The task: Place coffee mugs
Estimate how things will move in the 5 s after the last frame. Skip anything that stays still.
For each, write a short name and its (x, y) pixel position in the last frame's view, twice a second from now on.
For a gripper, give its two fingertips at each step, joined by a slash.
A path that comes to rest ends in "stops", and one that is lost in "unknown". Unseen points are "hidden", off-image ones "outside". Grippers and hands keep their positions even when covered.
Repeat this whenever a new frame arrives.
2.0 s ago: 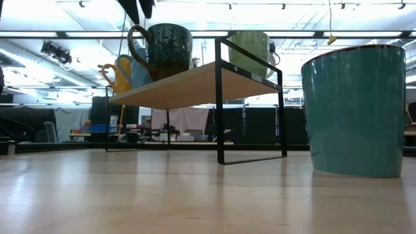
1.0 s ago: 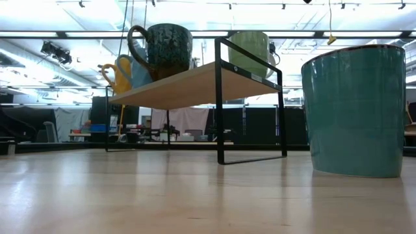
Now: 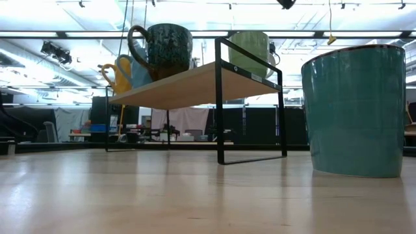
light green mug: (250, 56) (250, 56) (250, 56) (250, 56) (250, 56) (250, 56) (250, 56) (246, 55) (237, 54) (223, 57) (213, 61)
robot's right gripper: outside outside (258, 21)/(255, 27) (269, 42)/(265, 48) (268, 53)/(266, 55) (273, 48)/(268, 53) (268, 50)/(262, 57) (264, 60)/(257, 66) (251, 64)/(249, 66) (237, 68)/(235, 69) (224, 69)/(223, 70)

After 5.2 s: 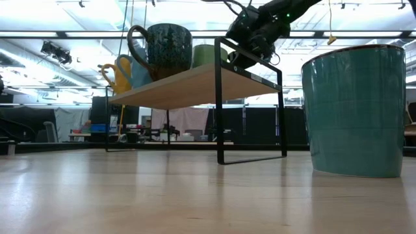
robot's right gripper: (223, 73)/(222, 74) (220, 73)/(219, 74) (220, 73)/(218, 74) (219, 73)/(218, 74) (220, 73)/(218, 74) (221, 73)/(218, 76) (226, 62)/(223, 66) (241, 19)/(238, 29) outside/(279, 15) outside/(321, 18) outside/(379, 37)

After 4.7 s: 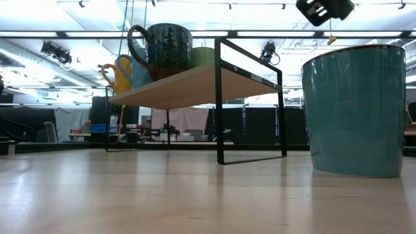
glossy teal mug: (355, 111) (355, 111) (354, 109) (347, 100) (341, 101) (323, 90) (296, 69) (269, 47) (262, 45) (259, 47) (257, 49)
robot's right gripper: outside/(343, 13) outside/(384, 58) outside/(387, 81) (395, 91)/(388, 93) (381, 82)/(375, 83) (334, 92)/(331, 92) (303, 89)/(300, 89) (278, 46)/(277, 45) (274, 33)/(271, 33) (273, 46)/(271, 46) (270, 47)/(266, 47)

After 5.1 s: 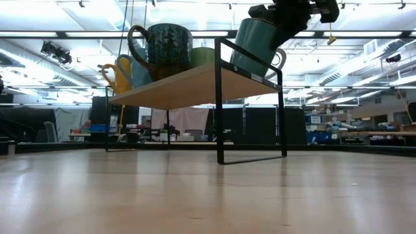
glossy teal mug: (256, 49) (255, 52) (254, 53) (251, 52) (246, 51) stops
robot's right gripper: (270, 47)/(266, 47) (269, 46)/(261, 46) (266, 45)/(256, 44) (257, 39)/(248, 37) (256, 36)/(250, 35) (255, 36)/(249, 35) (254, 35)/(245, 34) (258, 16)/(250, 15) (272, 2)/(268, 3) outside/(319, 10) (389, 17)/(370, 31)

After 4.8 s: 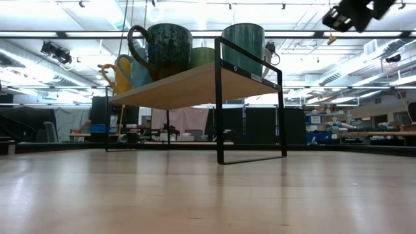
pink ribbed mug: hidden hidden hidden hidden hidden hidden (406, 53) hidden hidden (326, 7) (326, 7)
robot's right gripper: (378, 15)/(362, 28) outside/(397, 21) outside outside outside outside (396, 60)/(388, 64) outside outside outside outside

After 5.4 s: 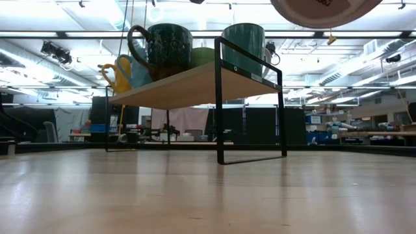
pink ribbed mug: (326, 6) (330, 8) (335, 12) (335, 12) (307, 5) (246, 3) (216, 15) (211, 23) (210, 30) (209, 36) (207, 38)
robot's left gripper: outside outside outside outside outside outside outside (202, 0)/outside (204, 10)/(208, 7) (198, 11)/(203, 9) (195, 21)/(199, 19)

